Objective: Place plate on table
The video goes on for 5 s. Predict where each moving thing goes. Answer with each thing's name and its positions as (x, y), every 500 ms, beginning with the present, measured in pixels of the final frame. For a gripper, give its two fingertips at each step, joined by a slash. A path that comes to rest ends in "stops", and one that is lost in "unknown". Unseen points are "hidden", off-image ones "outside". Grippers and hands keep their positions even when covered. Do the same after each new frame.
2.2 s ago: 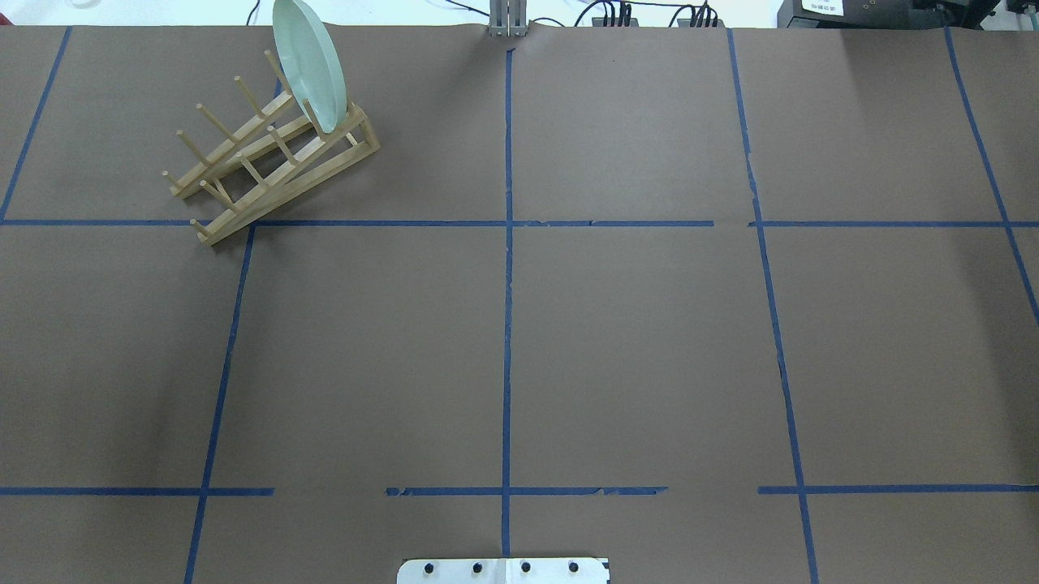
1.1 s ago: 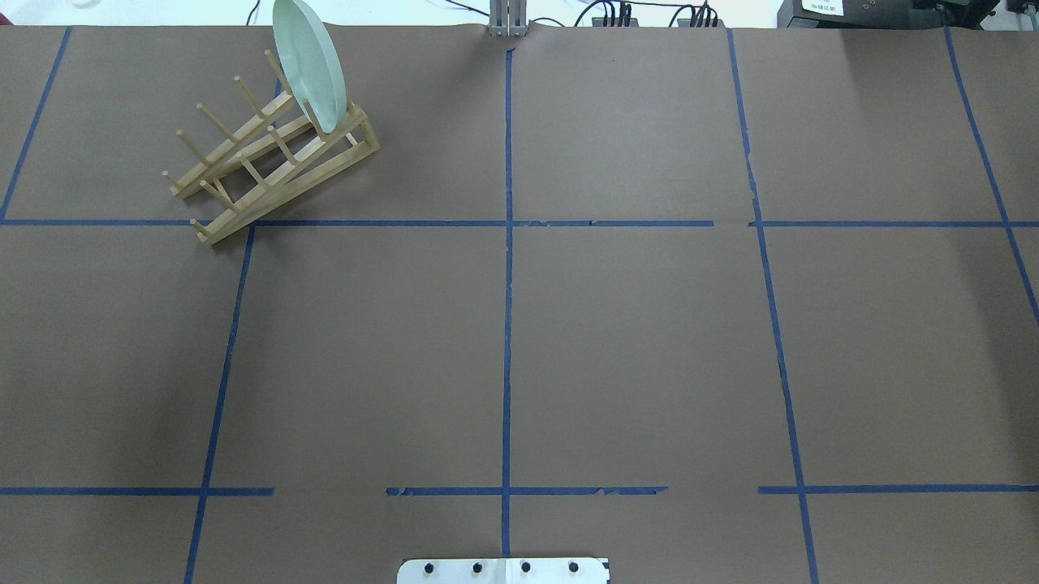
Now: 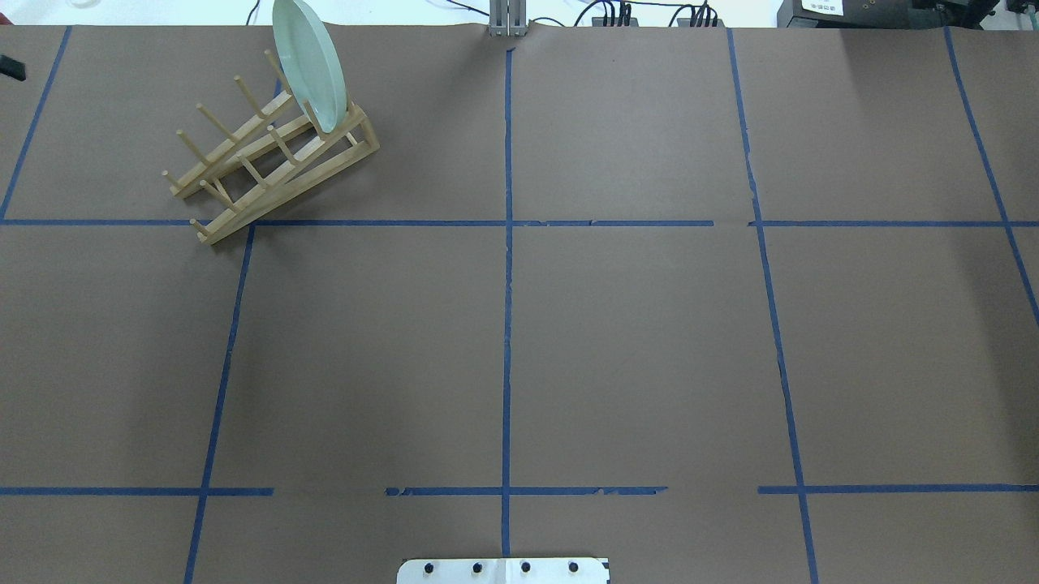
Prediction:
pale green plate: (310, 63) (310, 63) (310, 63) (310, 63) (310, 63) (310, 63) (308, 50) (304, 27) (318, 78) (359, 242) (362, 321)
black robot gripper: (24, 73)/(0, 19) (155, 65)/(170, 10) (242, 48)/(264, 3) (280, 33)/(295, 0) (295, 24)/(308, 0) (306, 23)/(318, 1) outside outside outside (395, 188)/(403, 180) (411, 289)/(418, 283)

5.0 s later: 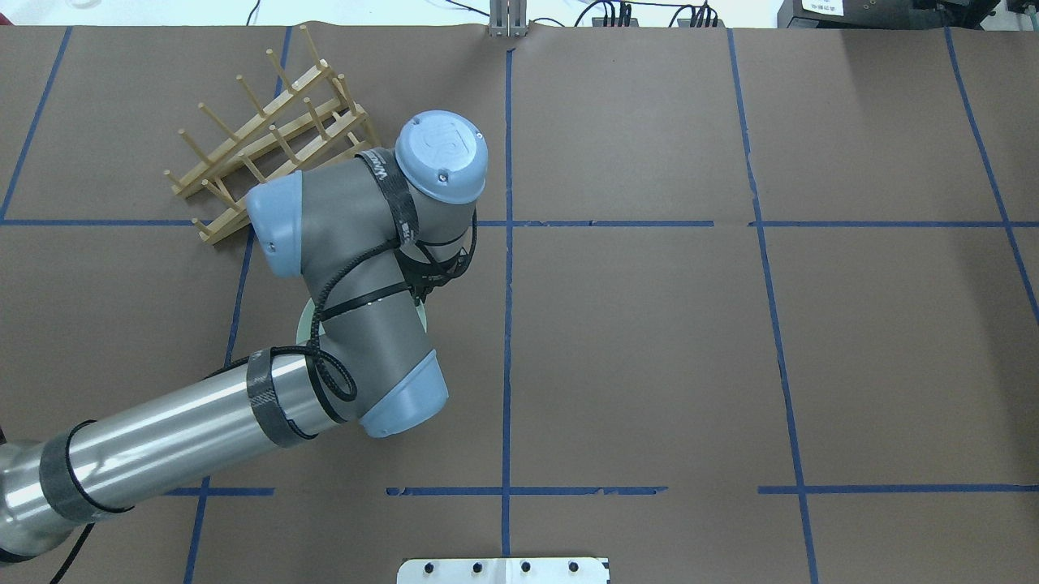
black robot gripper: (412, 295)/(419, 289) (417, 302)/(424, 296) (422, 310)/(428, 303) (411, 288)/(422, 272) (295, 183)/(341, 159) (177, 110)/(258, 99) outside outside outside outside outside

